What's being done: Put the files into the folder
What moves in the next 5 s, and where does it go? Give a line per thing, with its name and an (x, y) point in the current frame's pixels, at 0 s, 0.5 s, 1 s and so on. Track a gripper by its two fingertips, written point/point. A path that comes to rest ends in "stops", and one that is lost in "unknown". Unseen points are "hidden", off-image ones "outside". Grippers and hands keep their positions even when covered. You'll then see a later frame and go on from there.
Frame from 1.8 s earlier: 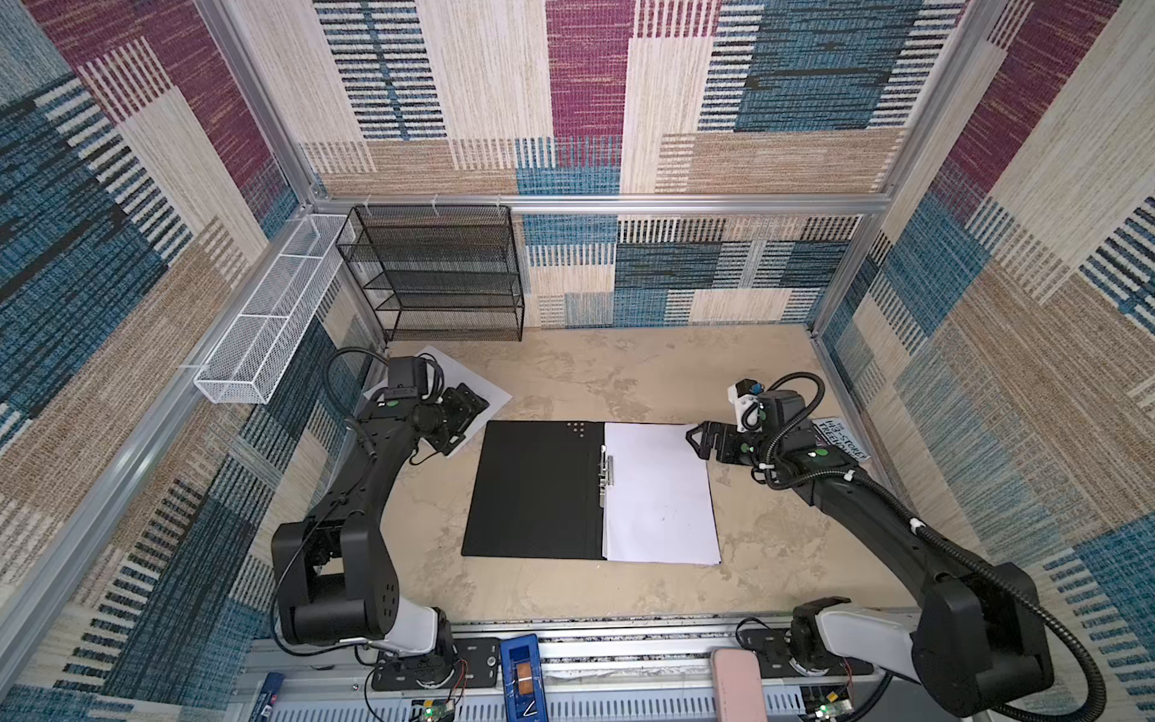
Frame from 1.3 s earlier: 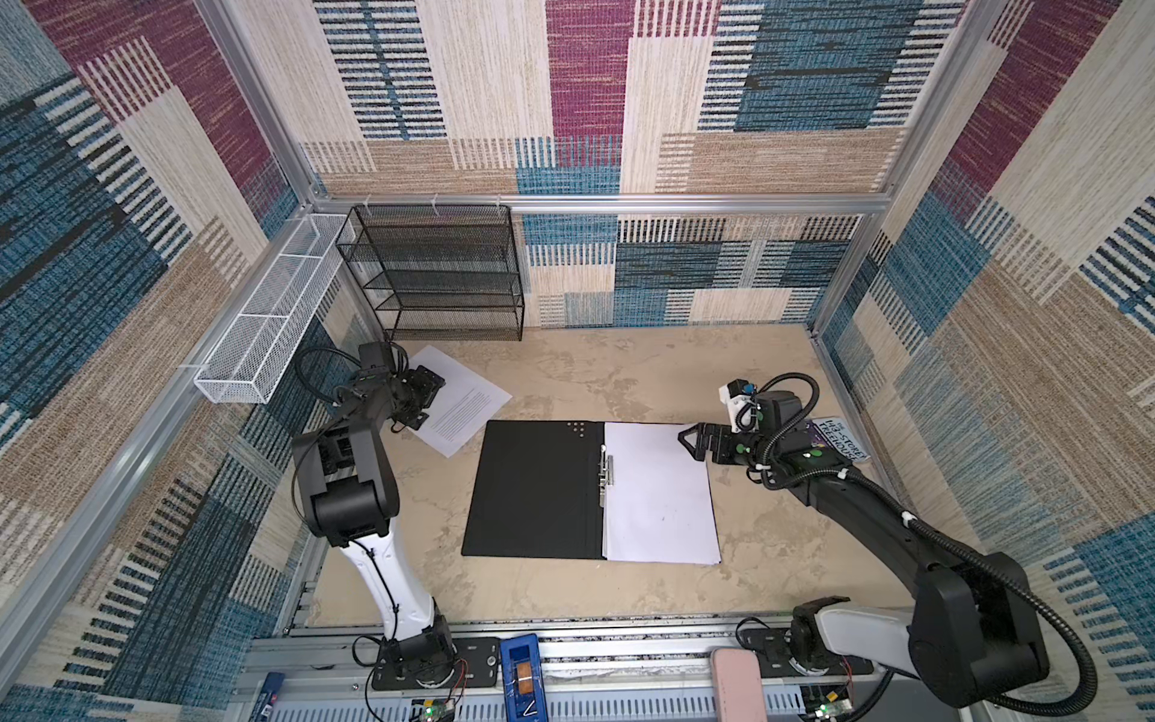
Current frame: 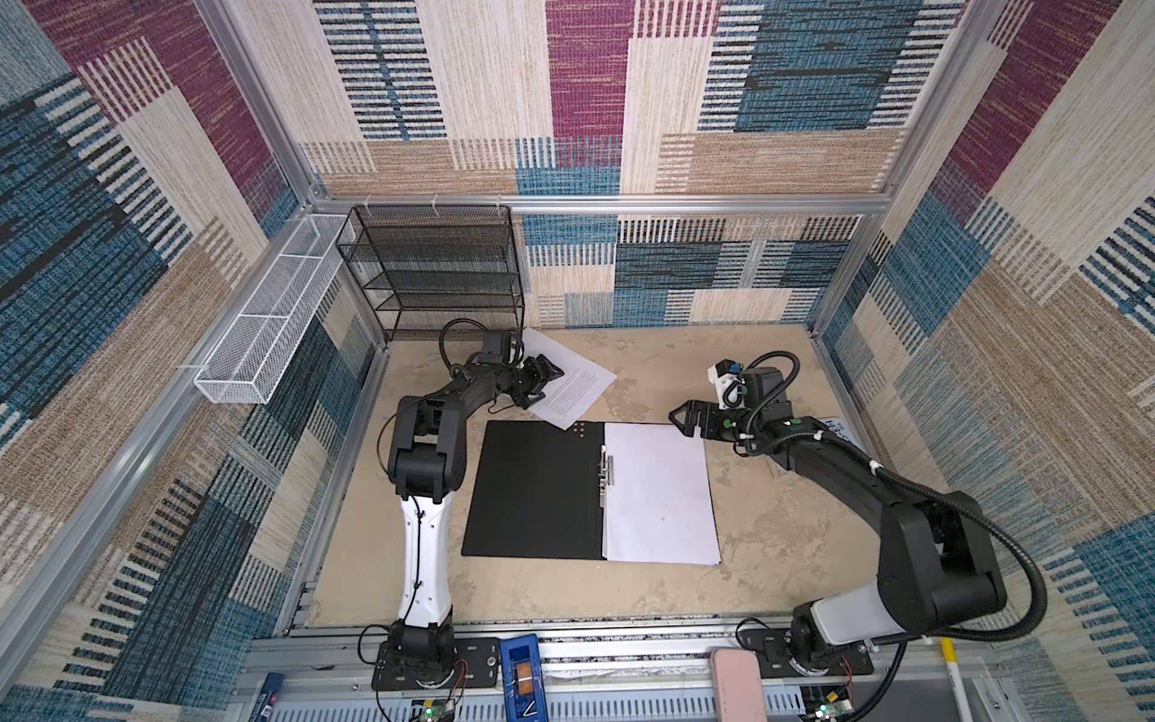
white printed paper sheet: (559, 377) (557, 386) (554, 395) (554, 403) (570, 405) (581, 406) (579, 407) (578, 409) (579, 410) (579, 410) (587, 393)
robot's left gripper: (546, 394)/(563, 374) (550, 416)/(568, 393) (515, 391)/(529, 366) (502, 394)/(518, 370) (524, 394)/(539, 372) stops
robot's right gripper: (671, 415)/(705, 420) (642, 377)/(672, 383) (608, 371)/(636, 375) (601, 381)/(628, 384) (594, 382)/(617, 385) (587, 380)/(606, 386) (584, 375)/(596, 380) (586, 374)/(593, 377) (597, 375)/(602, 378) stops

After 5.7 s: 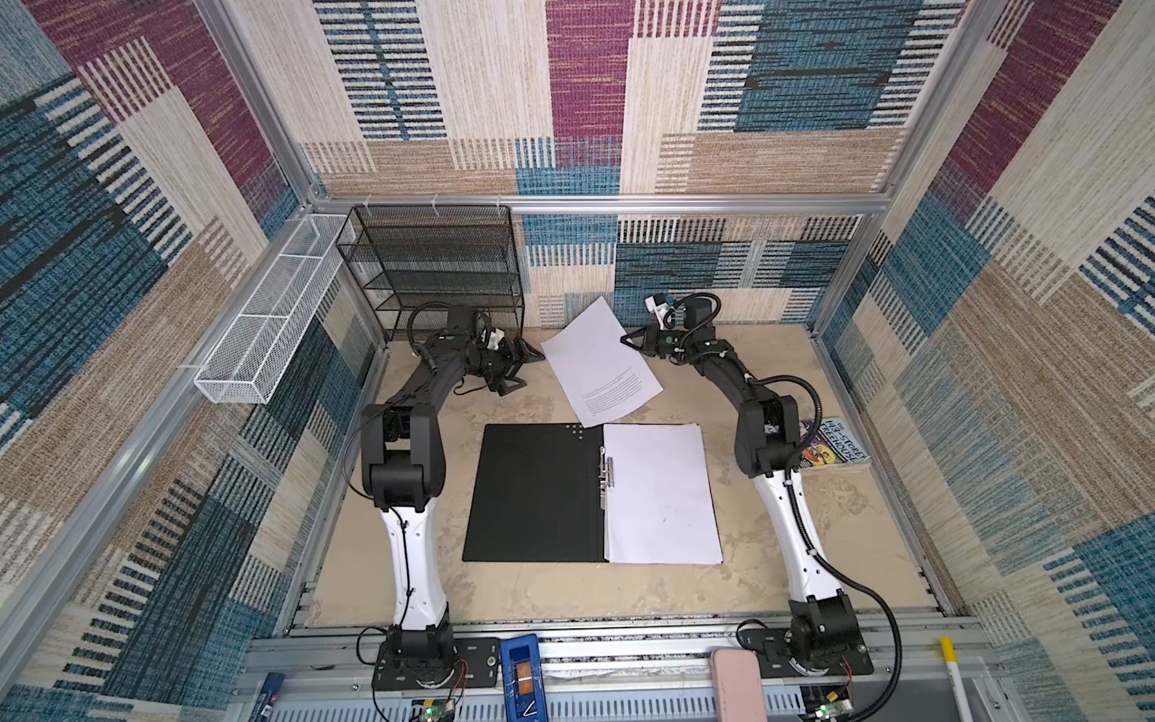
white printed paper sheet: (601, 363) (636, 306) (655, 361) (667, 441) (674, 490) stops
robot's left gripper: (528, 379)/(545, 355) (533, 419)/(554, 396) (536, 474)/(561, 453) (548, 493)/(575, 474) (566, 502)/(593, 485) (579, 512)/(608, 499) (584, 514)/(613, 502) (586, 515)/(615, 503) (591, 518)/(621, 507) (577, 520)/(609, 511) (602, 532)/(631, 523)
robot's right gripper: (622, 338)/(622, 338) (640, 280)/(641, 280) (674, 351)/(675, 352) (709, 438)/(709, 439) (703, 465)/(704, 466) (704, 464)/(705, 465) (693, 466)/(694, 466) (690, 467)/(691, 468) (689, 460)/(707, 475) (697, 462)/(728, 482) (675, 434)/(707, 446)

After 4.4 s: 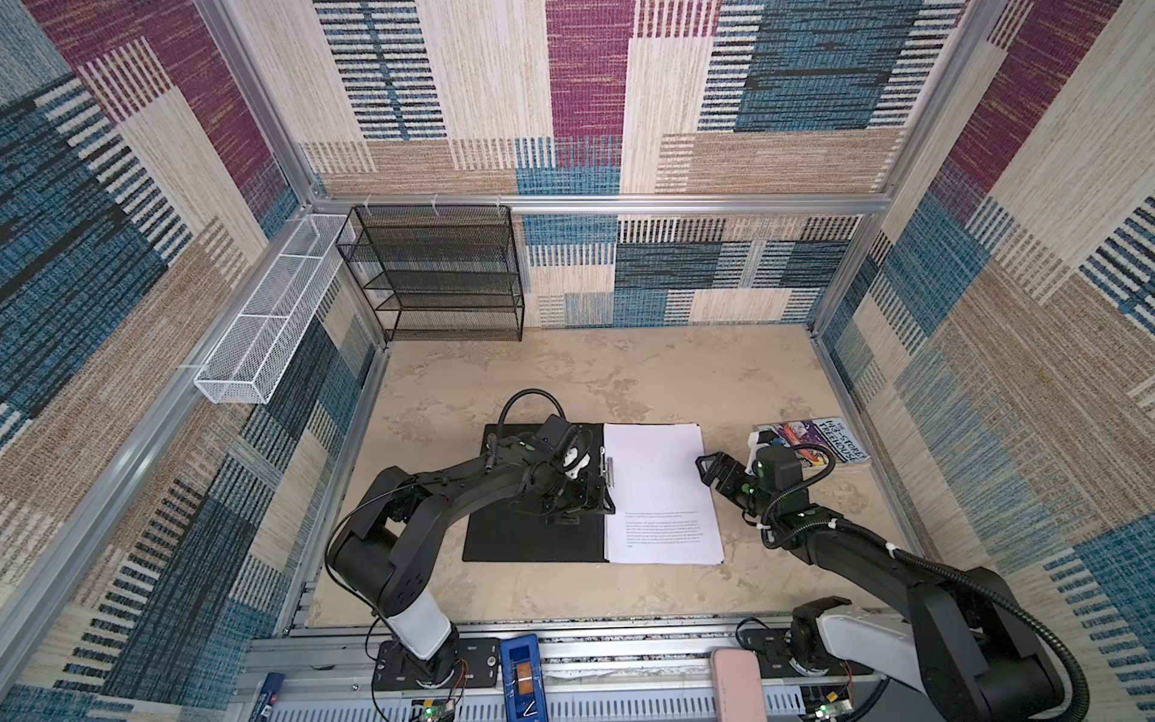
white printed paper sheet: (661, 493) (662, 493) (680, 487) stops
red folder with black interior: (594, 493) (596, 493) (615, 496) stops
robot's left gripper: (582, 518)/(614, 509) (592, 531)/(622, 521) (617, 527)/(646, 515) (564, 501)/(587, 479) (561, 507)/(582, 483) (560, 507)/(580, 483) (556, 501)/(578, 479) (595, 471)/(615, 463) (614, 469)/(626, 465) stops
robot's right gripper: (698, 461)/(727, 481) (683, 443)/(715, 457) (635, 420)/(659, 424) (605, 434)/(621, 435) (600, 446)/(616, 447) (597, 444)/(610, 446) (606, 463)/(616, 462) (629, 451)/(642, 458) (644, 468)/(648, 474) (637, 465)/(645, 477) (629, 467)/(636, 479)

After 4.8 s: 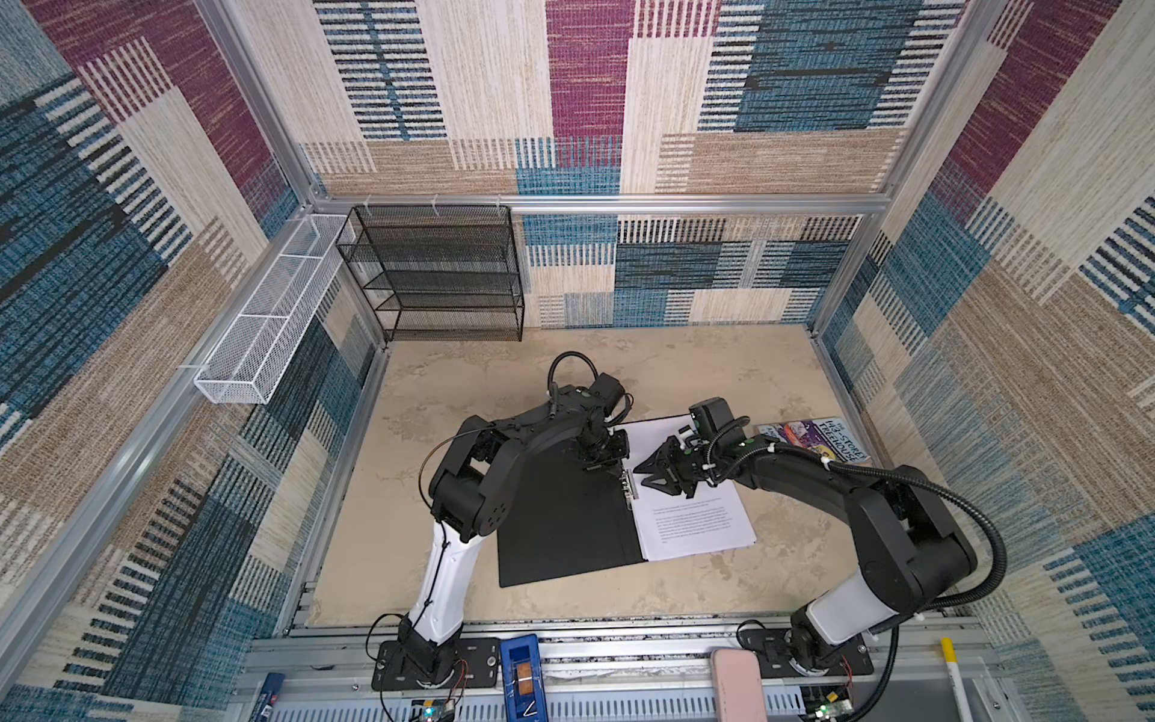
robot's right gripper: (634, 470)/(642, 482) (623, 471)/(630, 481) (623, 479)/(625, 482) (630, 492)/(631, 493) (639, 503)/(640, 504) (635, 505)/(636, 506) (633, 504)/(633, 505) (628, 501)/(629, 502) (628, 493)/(629, 494) stops

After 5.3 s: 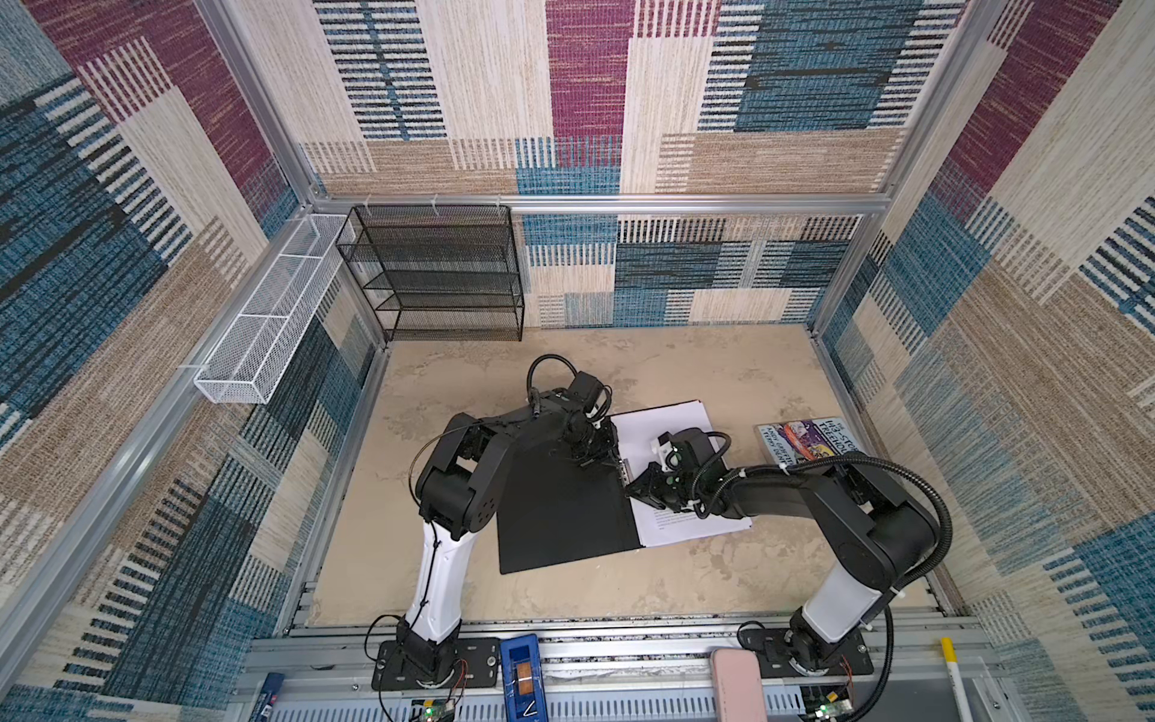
white printed paper sheet: (679, 471) (677, 472) (677, 475) (677, 476) (677, 475) (675, 477) (675, 477) (675, 477) (670, 464) (659, 463) (644, 467)
red folder with black interior: (612, 482) (611, 482) (610, 482) (610, 482) (610, 482) (608, 486) (608, 486) (608, 486) (605, 470) (609, 457) (627, 455)
robot's left gripper: (618, 468)/(618, 468) (617, 467)/(617, 467) (617, 468)/(617, 468) (617, 468)/(617, 468) (617, 467)/(617, 467) (611, 461)/(629, 452) (524, 470)/(558, 448) (479, 511)/(514, 484) (494, 484)/(523, 462) (523, 438)/(544, 413) (624, 432)/(650, 415)
robot's right gripper: (625, 491)/(629, 493) (626, 493)/(629, 494) (624, 494)/(625, 495) (623, 494)/(623, 495) (619, 493)/(624, 497) (618, 466)/(643, 482) (692, 429)/(721, 450) (700, 446)/(725, 469) (696, 438)/(717, 458) (689, 444)/(708, 463) (694, 432)/(713, 457)

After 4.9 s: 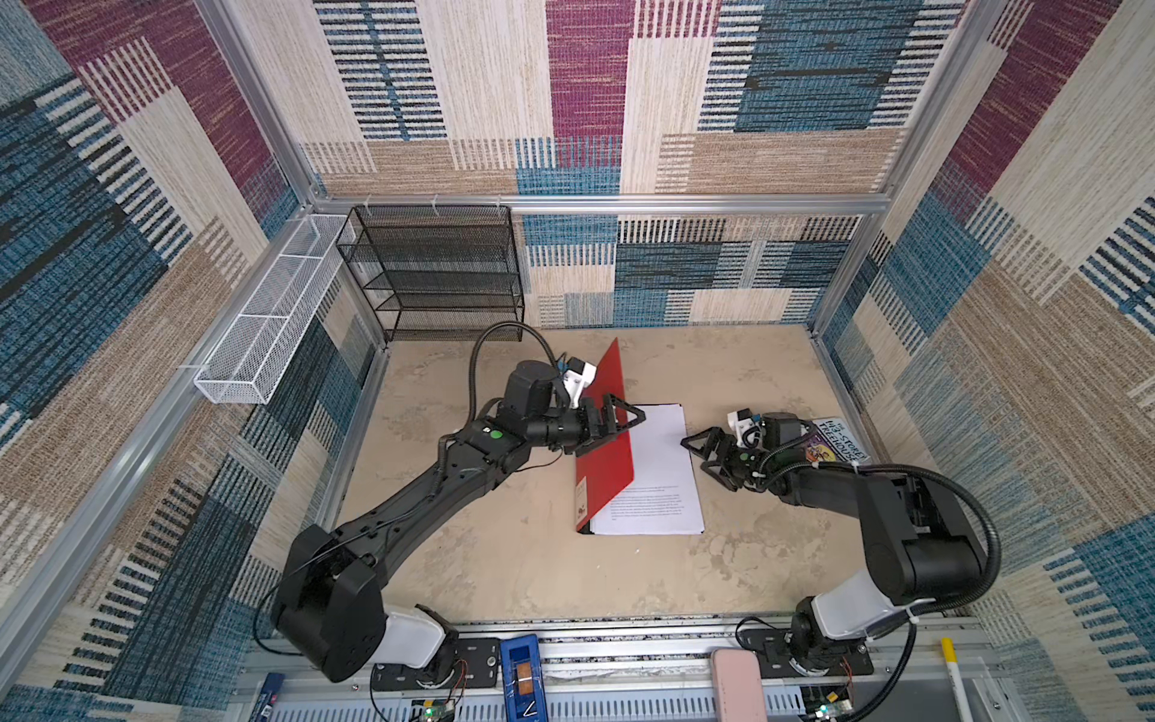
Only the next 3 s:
robot's left gripper: (617, 431)/(643, 414) (525, 398)/(559, 380) (429, 462)/(476, 445) (423, 464)/(469, 454) (424, 463)/(470, 456) (425, 431)/(469, 426) (429, 431)/(473, 426)
robot's right gripper: (684, 441)/(703, 464) (740, 379)/(769, 403) (772, 422)/(818, 438) (777, 430)/(824, 445) (767, 418)/(812, 428) (745, 424)/(790, 425) (739, 421)/(784, 418)

